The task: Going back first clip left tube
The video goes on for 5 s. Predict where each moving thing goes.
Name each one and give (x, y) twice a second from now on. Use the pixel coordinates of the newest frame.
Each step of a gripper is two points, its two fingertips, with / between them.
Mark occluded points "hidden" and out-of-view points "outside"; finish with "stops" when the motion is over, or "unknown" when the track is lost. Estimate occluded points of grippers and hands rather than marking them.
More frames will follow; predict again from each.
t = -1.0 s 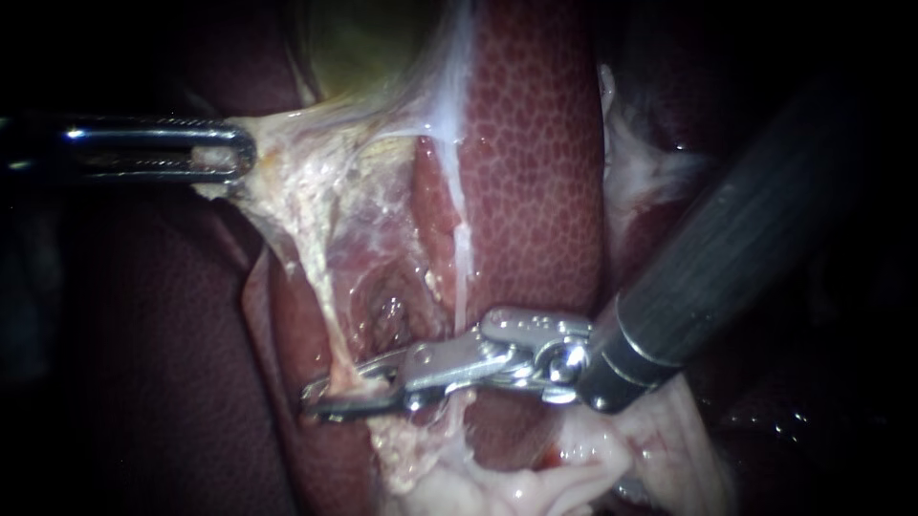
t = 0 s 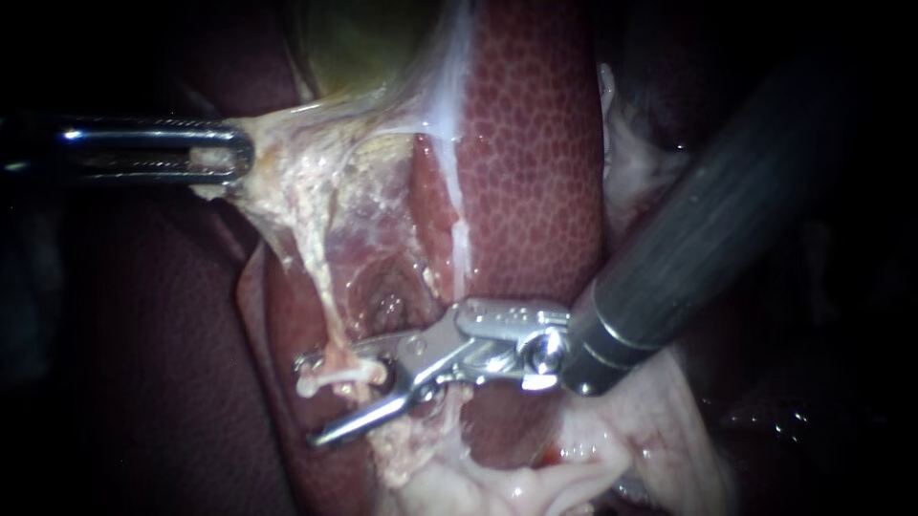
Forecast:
white surgical clip: (341, 378) (372, 341) (343, 393) (311, 397) (321, 374) (344, 373) (350, 382) (351, 384) (359, 386) (406, 390) (412, 388)
cream-colored duct with attached tissue: (311, 258) (318, 249) (311, 261) (303, 263) (308, 258) (314, 259) (315, 262) (316, 262) (324, 265) (399, 291) (407, 294)
left gripper: (252, 148)/(248, 166) (252, 148)/(248, 166) (251, 148)/(247, 166) (256, 150)/(251, 169) (258, 149)/(253, 168) (257, 149)/(252, 168) (254, 150)/(250, 169) (257, 151)/(253, 169) (268, 153)/(264, 171) (379, 196)/(374, 209) (403, 208)/(397, 224)
right gripper: (297, 364)/(311, 440) (330, 327)/(343, 406) (298, 383)/(311, 464) (267, 386)/(286, 468) (271, 356)/(292, 437) (285, 338)/(300, 419) (392, 310)/(413, 387) (507, 260)/(530, 341) (544, 251)/(567, 335) stops

